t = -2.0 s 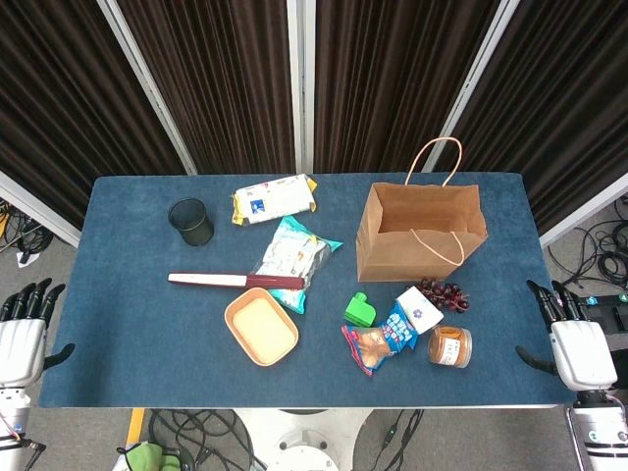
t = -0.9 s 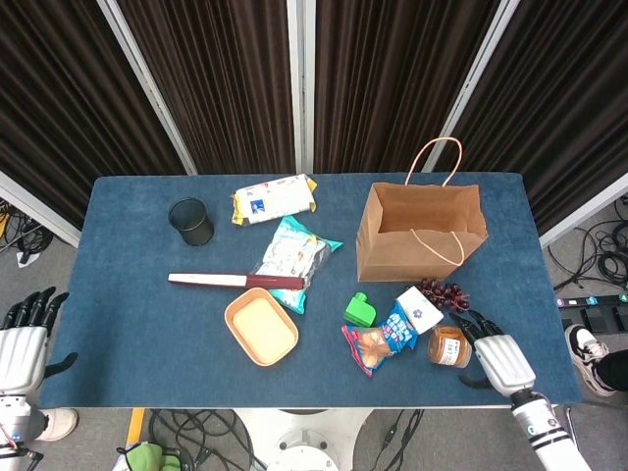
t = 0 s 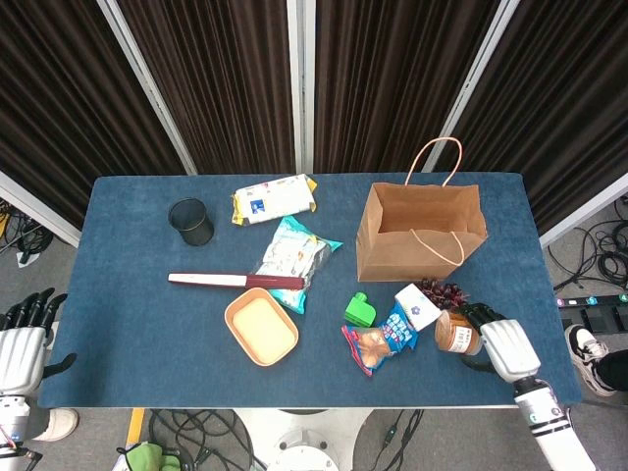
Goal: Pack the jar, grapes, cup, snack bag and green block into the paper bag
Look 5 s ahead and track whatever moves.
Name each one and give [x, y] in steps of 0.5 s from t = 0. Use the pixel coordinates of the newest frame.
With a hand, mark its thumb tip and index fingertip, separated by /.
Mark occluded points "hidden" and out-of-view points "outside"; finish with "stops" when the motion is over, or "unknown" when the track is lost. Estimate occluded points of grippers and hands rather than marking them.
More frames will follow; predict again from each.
clear jar with orange contents: [458, 334] [500, 260] [465, 198] [431, 206] hidden hidden hidden hidden hidden hidden hidden
bunch of dark red grapes: [444, 295] [444, 295] [444, 295] [444, 295] [444, 295] [444, 295] [444, 295] [444, 295] [440, 297] [435, 305] [445, 303]
right robot hand: [462, 357]/[453, 309] [498, 287]/[498, 233] [464, 225]/[464, 169] [432, 230]/[424, 173] [447, 241]/[443, 177] [501, 290]/[505, 249] [495, 331]/[493, 290] [460, 323]/[451, 279] [444, 321]/[435, 282] [442, 322]/[434, 291] [455, 320]/[447, 289]

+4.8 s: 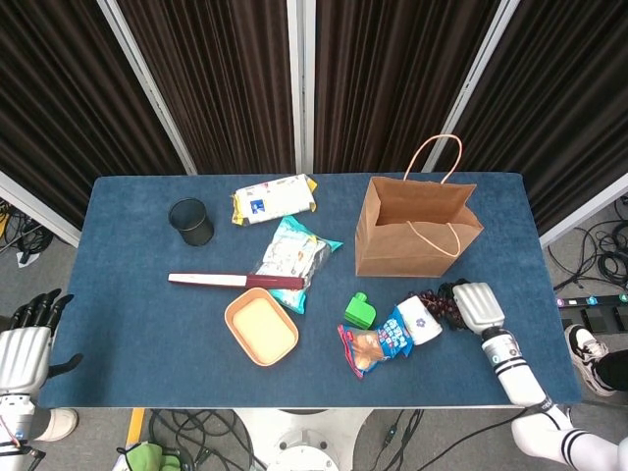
bunch of dark red grapes: [439, 306] [455, 297] [471, 250] [446, 200] [424, 217] hidden hidden hidden hidden hidden hidden
white paper cup: [419, 321] [417, 318] [417, 317] [417, 317] [417, 317] [417, 317] [417, 317] [417, 317] [417, 317] [431, 318] [465, 295]
right robot hand: [447, 322]/[440, 292] [466, 316]/[458, 283] [484, 269]/[478, 232] [463, 219]/[455, 181] [445, 219]/[437, 160] [456, 228]/[464, 152] [508, 325]/[507, 284] [459, 335]/[451, 295] [432, 335]/[419, 299] [434, 319]/[423, 298] [476, 297]/[458, 274]

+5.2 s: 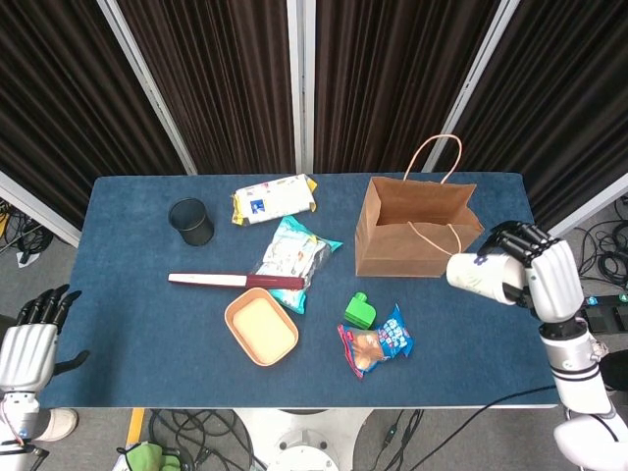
white paper cup: [485, 277] [476, 207] [436, 204] [425, 223] stops
blue and red snack bag: [376, 343] [376, 343] [376, 343] [376, 343] [376, 343] [376, 343] [376, 343] [378, 337] [383, 321] [414, 262] [446, 198]
right robot hand: [504, 287]/[480, 255] [491, 219]/[474, 183] [453, 204]/[458, 163] [448, 232]/[454, 183] [437, 309]/[428, 273] [415, 351]/[387, 303] [403, 356]/[377, 315] [401, 349]/[383, 319] [406, 335]/[392, 307] [441, 284]/[427, 250] [465, 226]/[461, 187]

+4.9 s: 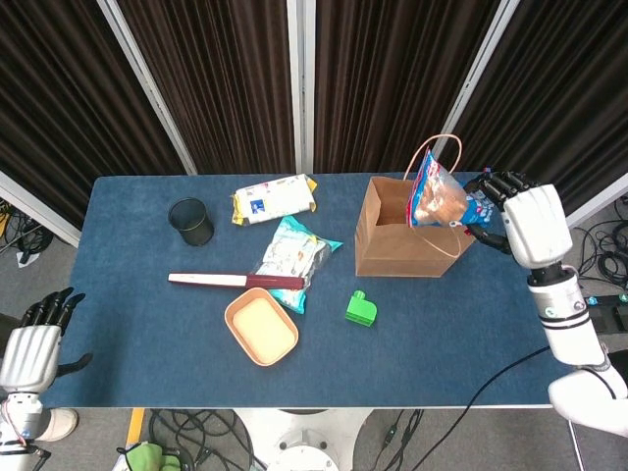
blue and red snack bag: [448, 198] [440, 196] [424, 219] [414, 238] stops
green block: [361, 309] [361, 309] [361, 309] [361, 309] [361, 309] [361, 309] [361, 309] [356, 308] [339, 304] [384, 249] [444, 203]
right robot hand: [468, 228]/[465, 188] [457, 220]/[451, 184] [455, 218]/[458, 153] [451, 284]/[442, 240] [404, 351]/[382, 318] [383, 339]/[344, 291] [379, 324]/[339, 285] [369, 324]/[341, 299] [357, 324]/[327, 296] [395, 282]/[380, 241] [444, 228]/[444, 184]

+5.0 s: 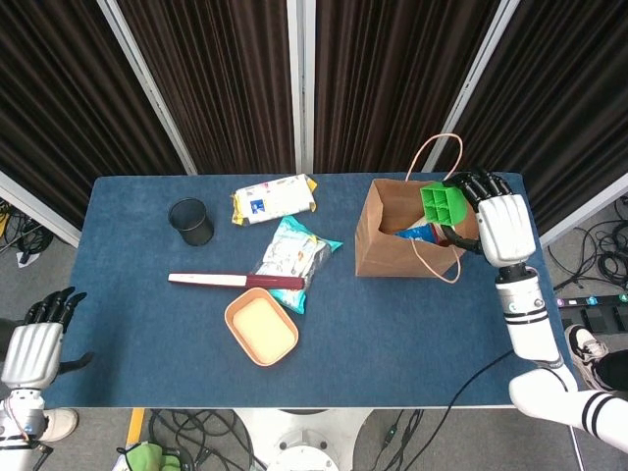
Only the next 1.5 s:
right robot hand: [444, 228]/[444, 184] [457, 229]/[466, 178] [485, 259]/[495, 211] [514, 303]/[520, 265]

